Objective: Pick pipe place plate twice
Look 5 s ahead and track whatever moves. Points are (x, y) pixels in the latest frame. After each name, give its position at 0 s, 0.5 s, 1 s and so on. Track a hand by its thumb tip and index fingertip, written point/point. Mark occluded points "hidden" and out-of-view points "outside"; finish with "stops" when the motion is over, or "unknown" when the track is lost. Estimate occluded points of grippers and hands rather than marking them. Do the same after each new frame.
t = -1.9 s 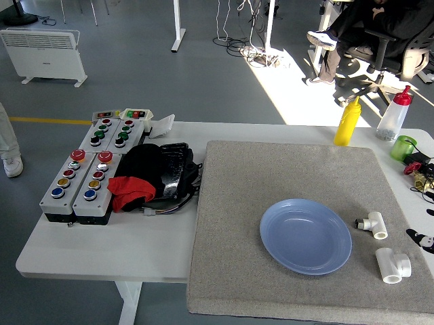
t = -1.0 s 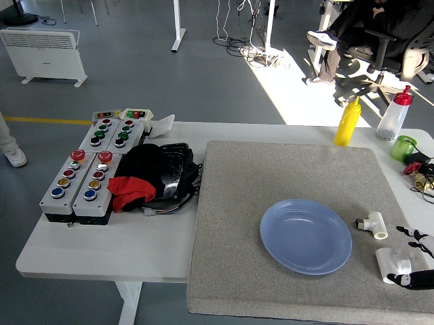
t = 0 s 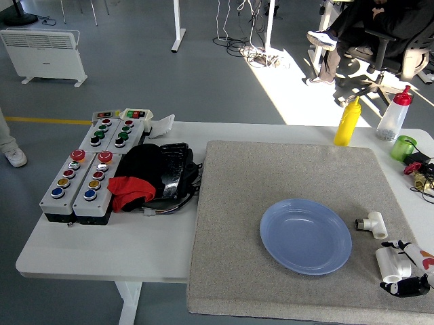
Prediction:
large white T-shaped pipe fitting: (393, 265) (396, 266) (395, 264) (392, 242) (356, 225) (324, 226) (319, 228) (318, 221) stops
five-fingered robot hand: (381, 285)/(382, 244) (384, 285)/(383, 247) (384, 282)/(383, 246) (379, 260)/(380, 223) (345, 244)/(344, 206) (317, 246)/(311, 210) (317, 248)/(308, 211) (321, 242)/(318, 197) (350, 227)/(355, 183) (365, 235)/(369, 197) (370, 235)/(370, 208)

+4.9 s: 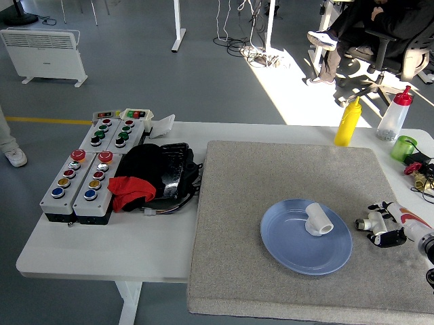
small white pipe tee with metal thread: (374, 225) (380, 223) (372, 202) (313, 203) (296, 228) (285, 230) stops
five-fingered robot hand: (368, 236)/(369, 207) (376, 232)/(373, 209) (368, 211)/(364, 188) (312, 214)/(301, 188) (296, 239)/(282, 215) (299, 245)/(282, 207) (307, 216)/(301, 172) (387, 170)/(386, 145) outside outside outside

